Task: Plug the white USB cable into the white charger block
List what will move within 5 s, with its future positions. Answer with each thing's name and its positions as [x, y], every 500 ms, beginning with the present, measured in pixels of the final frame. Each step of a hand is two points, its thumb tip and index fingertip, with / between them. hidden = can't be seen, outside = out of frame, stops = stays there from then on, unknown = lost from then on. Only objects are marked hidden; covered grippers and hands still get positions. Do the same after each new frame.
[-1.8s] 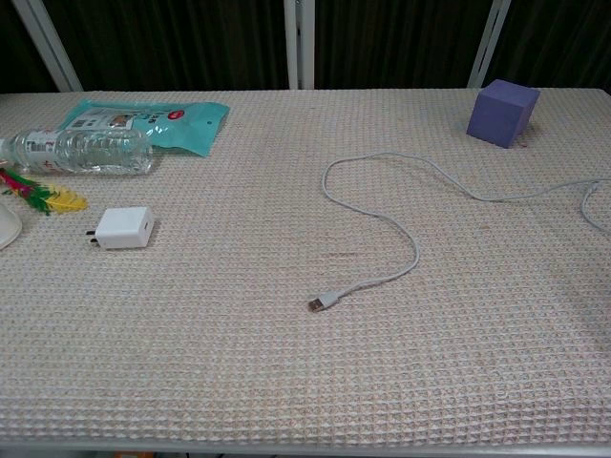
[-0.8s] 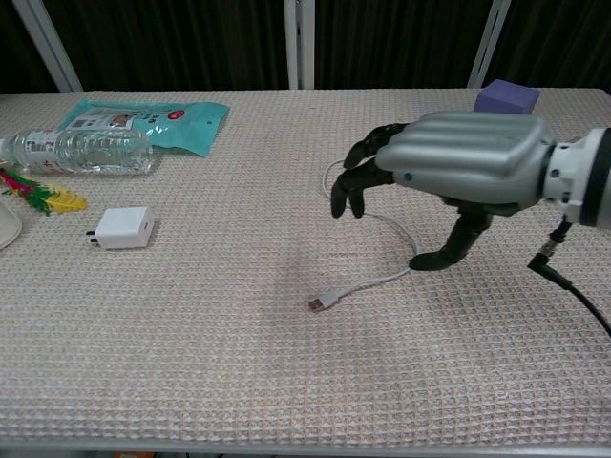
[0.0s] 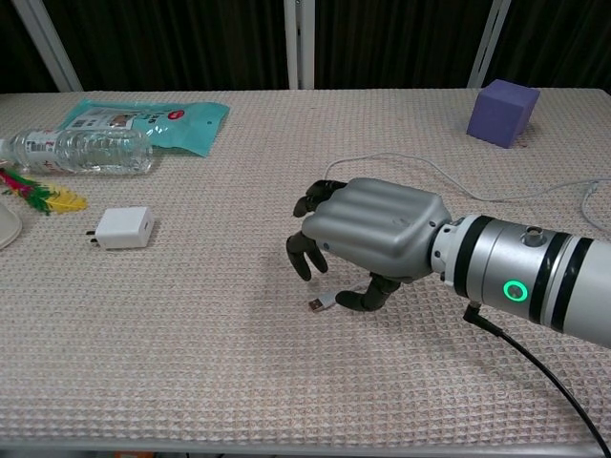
white USB cable: [425, 214] [425, 214] [425, 214] [426, 213] [430, 203] [437, 193] [465, 169] [477, 161] [475, 165] stops
left robot hand: outside outside outside outside outside outside [107, 240]/[153, 178] [111, 245]/[144, 188] [118, 248]/[131, 201] [123, 239]/[128, 203] [127, 236]/[127, 203]
right robot hand: [338, 298]/[306, 278] [340, 305]/[316, 292] [339, 307]/[317, 296] [338, 303]/[320, 297] [349, 277]/[331, 269] [377, 237]/[360, 227] [449, 145]/[432, 132] [479, 112]/[462, 99] [476, 125]/[460, 114] [479, 130]/[463, 118] [484, 133]/[468, 121]

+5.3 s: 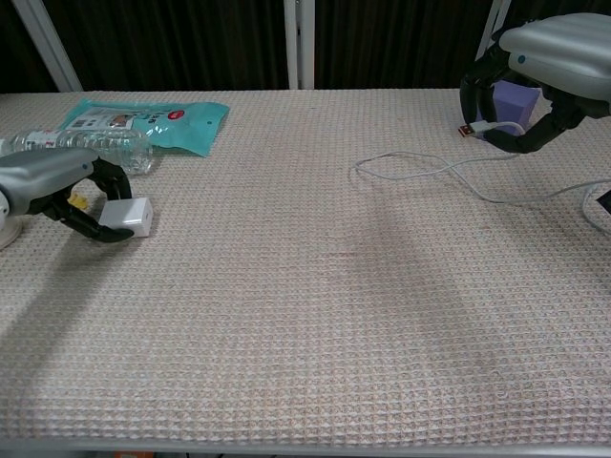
white USB cable: [477, 169] [464, 172] [437, 170] [425, 168] [422, 167] [421, 167] [421, 167] [420, 167] [419, 168] [418, 169] [412, 173]
white charger block: [125, 218] [138, 189] [191, 139] [228, 117] [244, 113] [252, 107] [252, 109] [253, 112] [255, 113] [252, 114] [220, 142]
left robot hand: [132, 233]/[128, 202] [145, 205]/[142, 172] [200, 155]/[193, 120] [239, 134]/[226, 98] [256, 129]/[241, 94] [264, 122]/[245, 88] [265, 124]/[246, 90] [266, 128]/[247, 93] [270, 129]/[250, 93] [266, 128]/[248, 93] [230, 154]/[225, 119]
right robot hand: [486, 135]/[470, 122] [446, 136]/[431, 123] [346, 133]/[334, 119] [307, 124]/[299, 111] [299, 120]/[292, 106] [297, 118]/[290, 105] [295, 118]/[288, 105] [291, 119]/[285, 106] [287, 120]/[281, 107] [299, 144]/[300, 110] [350, 146]/[348, 102]

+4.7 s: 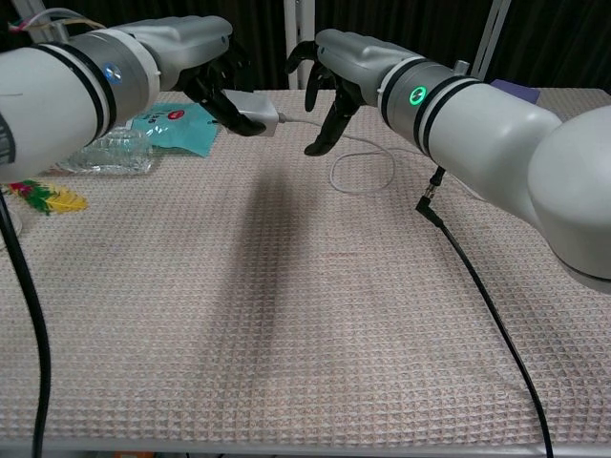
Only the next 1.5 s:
white USB cable: [418, 169] [408, 175] [406, 186] [406, 189]
white charger block: [249, 113] [205, 157] [194, 189] [195, 196]
left robot hand: [264, 128]/[245, 93] [213, 168]/[214, 132] [132, 156]/[137, 107] outside
right robot hand: [306, 152]/[308, 110] [371, 143]/[367, 98] [468, 124]/[457, 78] outside

